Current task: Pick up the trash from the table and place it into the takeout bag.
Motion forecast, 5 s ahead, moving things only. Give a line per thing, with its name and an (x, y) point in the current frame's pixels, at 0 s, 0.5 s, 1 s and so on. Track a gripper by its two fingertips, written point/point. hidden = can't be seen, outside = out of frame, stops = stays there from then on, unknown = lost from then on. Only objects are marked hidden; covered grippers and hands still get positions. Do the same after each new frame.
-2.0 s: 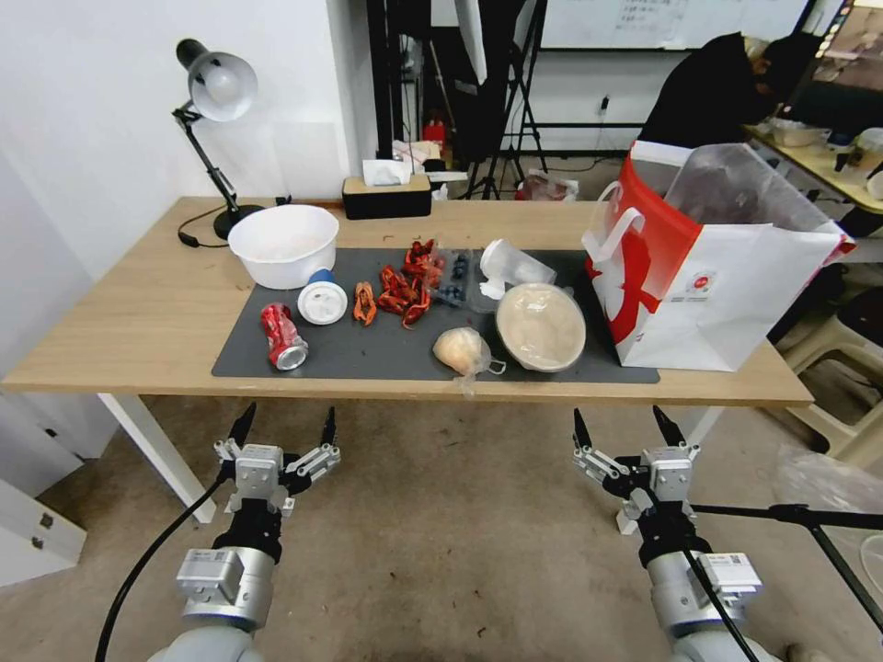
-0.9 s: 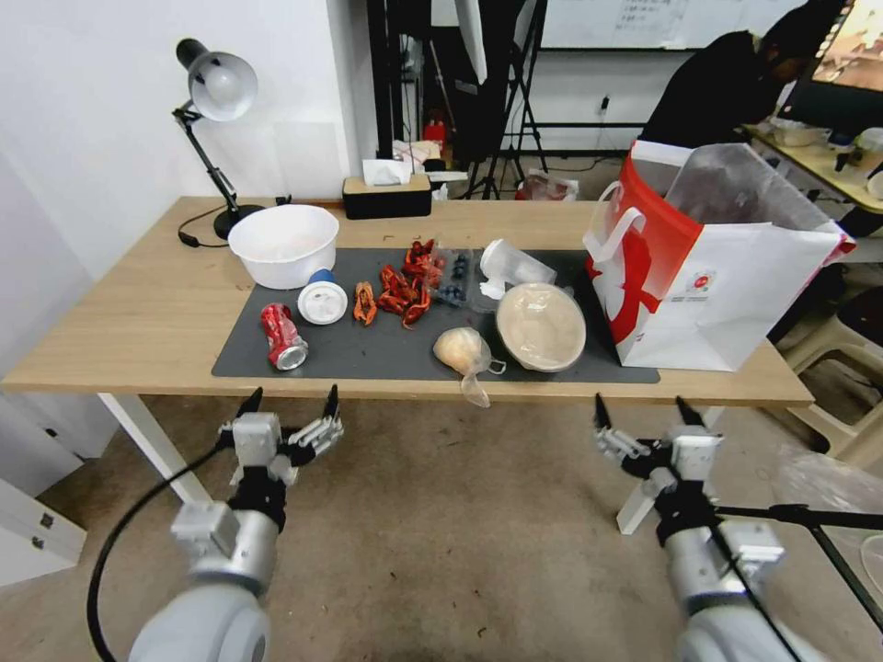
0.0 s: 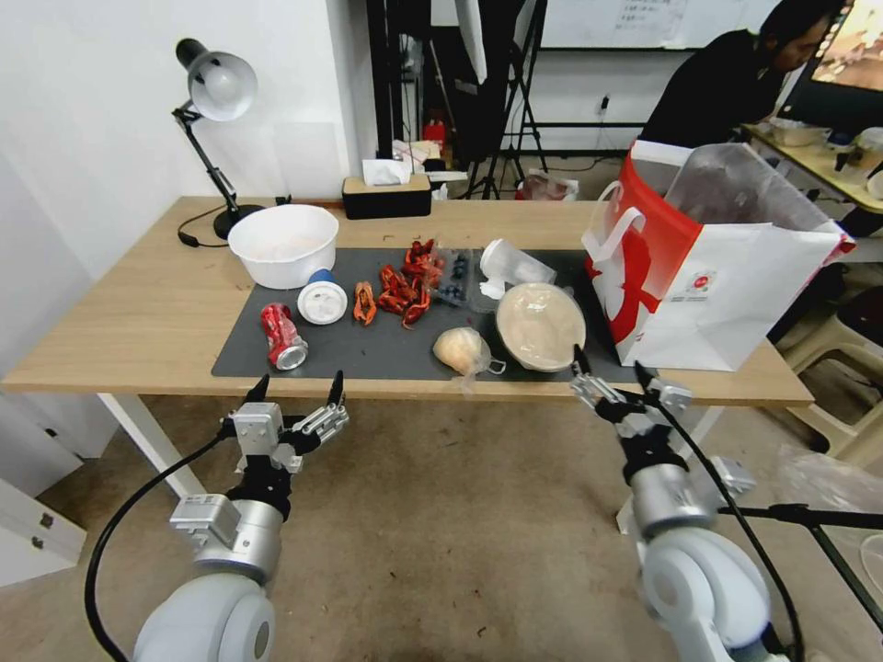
beige paper bowl: (541, 327) (541, 327) (538, 328) (541, 306) (661, 151) (760, 119) hidden hidden hidden hidden hidden
robot's right gripper: (631, 362)/(574, 346) (589, 360)/(548, 338) (571, 359)/(556, 350) (577, 339)/(577, 338) (721, 176)/(720, 175) (823, 151)/(821, 151) (834, 171)/(796, 164) (723, 221)/(652, 214) (681, 350)/(606, 348) (659, 396)/(588, 392) (600, 337)/(537, 338)

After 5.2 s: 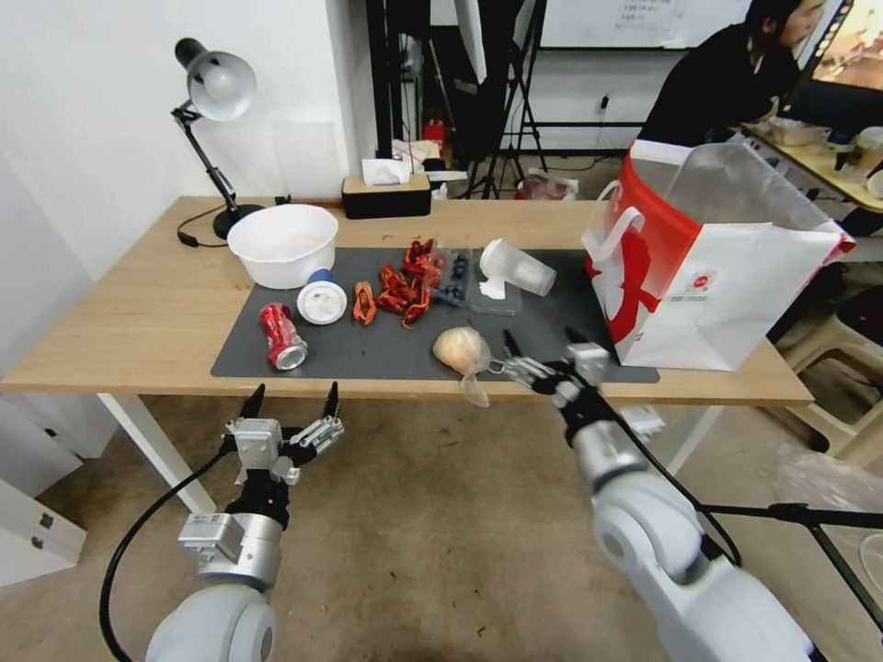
bun in plastic wrap: (462, 353) (462, 353) (460, 350) (462, 341) (522, 273) (632, 170) (690, 182) (737, 190) hidden hidden hidden
robot's right gripper: (564, 328)/(505, 332) (505, 337)/(453, 344) (483, 337)/(435, 345) (466, 341)/(447, 344) (504, 269)/(499, 269) (695, 119)/(688, 117) (752, 177)/(746, 176) (767, 194)/(726, 183) (774, 144)/(705, 118) (700, 183)/(621, 183) (680, 287)/(598, 296)

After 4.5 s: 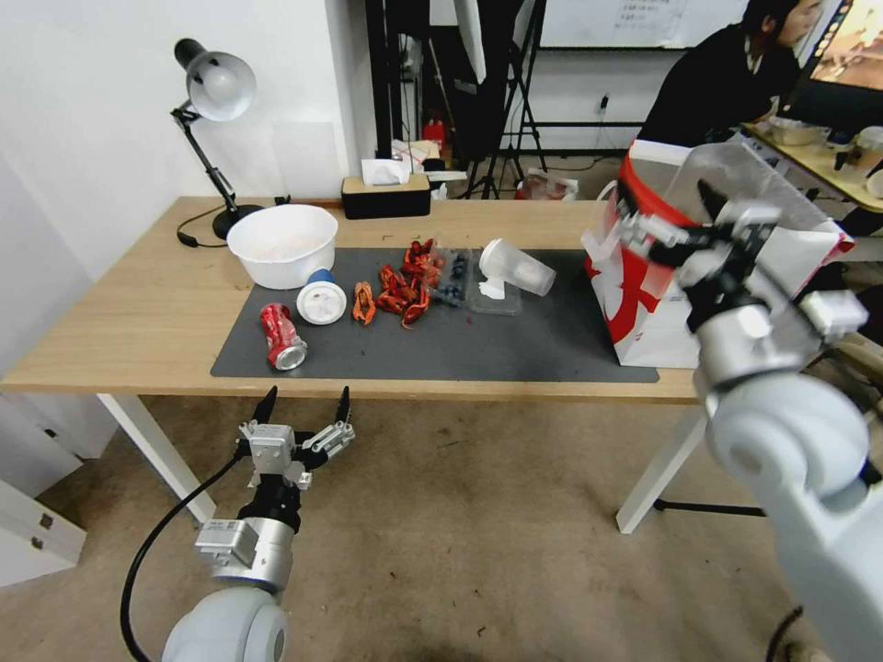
robot's right gripper: (700, 183)/(621, 183) (680, 287)/(598, 296) (672, 391)/(598, 389) (661, 399)/(590, 396) (646, 353)/(576, 352) (606, 292)/(543, 292) (568, 266)/(512, 269) (547, 251)/(494, 260) (547, 247)/(498, 269) (541, 240)/(497, 269) (540, 244)/(498, 273)

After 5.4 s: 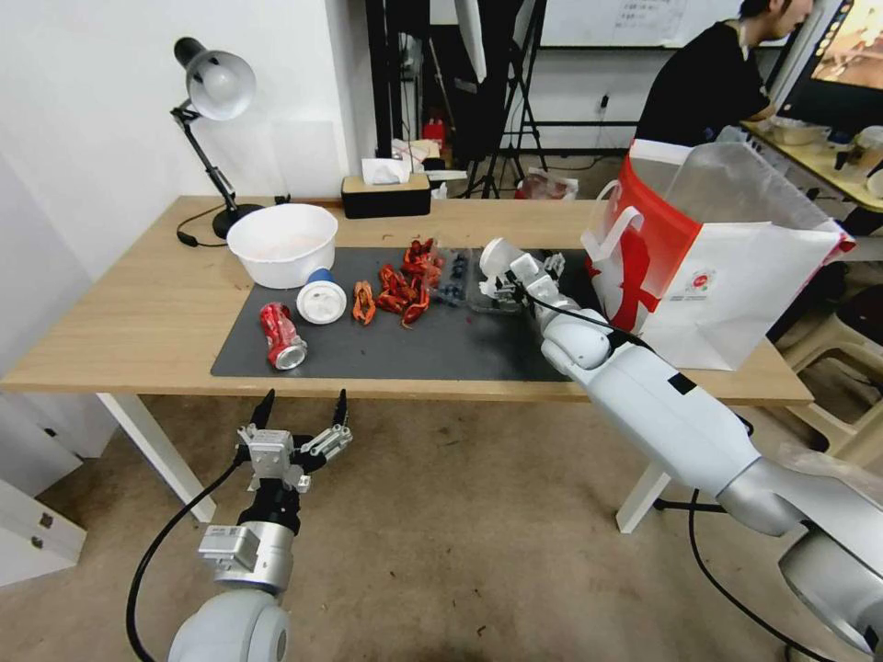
clear plastic cup: (515, 268) (512, 259) (512, 259) (505, 204) (606, 132) (701, 118) (708, 134) hidden hidden hidden hidden
robot's right gripper: (540, 250)/(497, 277) (531, 259)/(502, 276) (528, 265)/(508, 276) (517, 223)/(493, 233) (618, 142)/(583, 150) (733, 138)/(691, 148) (773, 135)/(684, 155) (679, 113)/(602, 119) (661, 217)/(582, 231) (677, 331)/(599, 337) (646, 400)/(576, 402)

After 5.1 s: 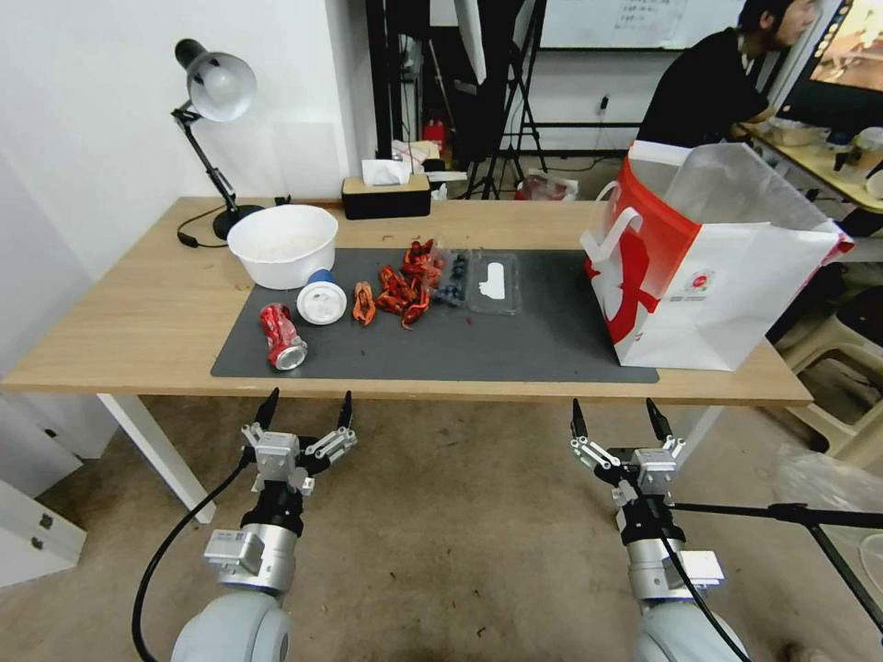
crushed red soda can: (283, 336) (283, 336) (283, 336) (281, 335) (278, 327) (324, 279) (397, 232) (482, 184) (610, 137) (712, 140) (737, 173)
robot's left gripper: (281, 390)/(350, 393) (265, 356)/(329, 358) (261, 353)/(318, 347) (265, 350)/(311, 344) (274, 344)/(301, 343) (320, 292)/(346, 301) (378, 242)/(399, 257) (480, 198)/(501, 215) (611, 151)/(634, 172) (675, 144)/(698, 166) (722, 172)/(744, 196)

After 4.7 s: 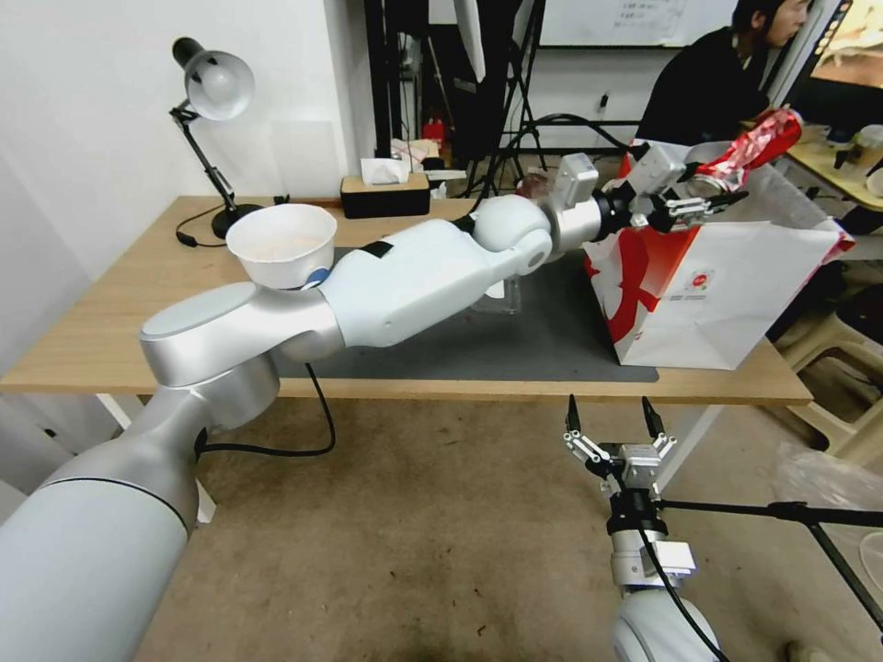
crushed red soda can: (745, 153) (731, 186) hidden hidden hidden hidden hidden hidden hidden hidden hidden
robot's left gripper: (710, 160)/(733, 184) (712, 163)/(744, 197) (624, 116)/(683, 149) (502, 162)/(555, 174) (409, 217)/(457, 227) (352, 257)/(403, 268) (304, 303)/(360, 313) (259, 331)/(319, 338) (236, 363)/(298, 366) (255, 345)/(315, 352) (281, 327)/(337, 332)

